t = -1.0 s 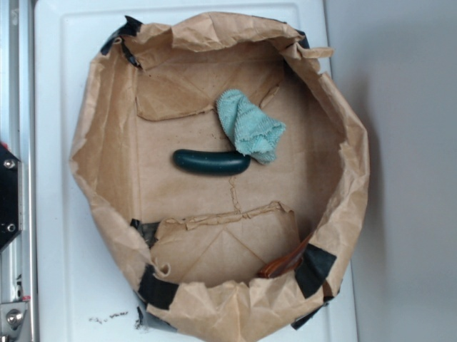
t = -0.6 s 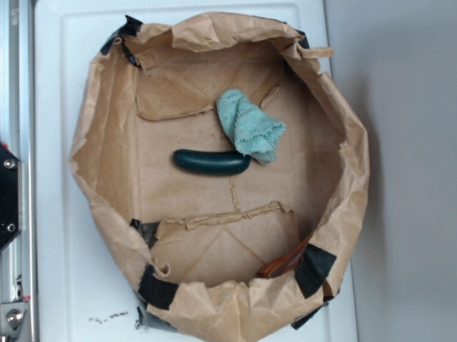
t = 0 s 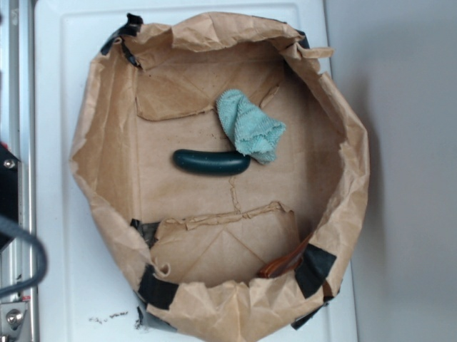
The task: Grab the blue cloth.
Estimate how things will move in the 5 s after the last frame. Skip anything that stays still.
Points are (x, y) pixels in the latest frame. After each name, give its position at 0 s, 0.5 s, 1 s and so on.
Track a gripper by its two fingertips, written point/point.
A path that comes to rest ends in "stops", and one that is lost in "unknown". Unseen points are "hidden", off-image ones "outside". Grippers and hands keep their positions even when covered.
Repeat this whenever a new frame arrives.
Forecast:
light blue cloth: (249, 127) (249, 127) (249, 127) (249, 127) hidden (249, 127) (249, 127) (235, 136) (234, 142) (231, 147) (236, 151)
dark green cucumber: (211, 162) (211, 162) (211, 162) (211, 162) (211, 162) (211, 162) (211, 162) (209, 166) (206, 165) (208, 171) hidden
black robot gripper: outside outside outside (184, 264)/(179, 146) (246, 240)/(253, 132) (267, 216)/(261, 106) (271, 207)/(257, 103) (296, 186)/(279, 86) (275, 182)/(275, 89) (249, 204)/(252, 110) (239, 212)/(236, 128)

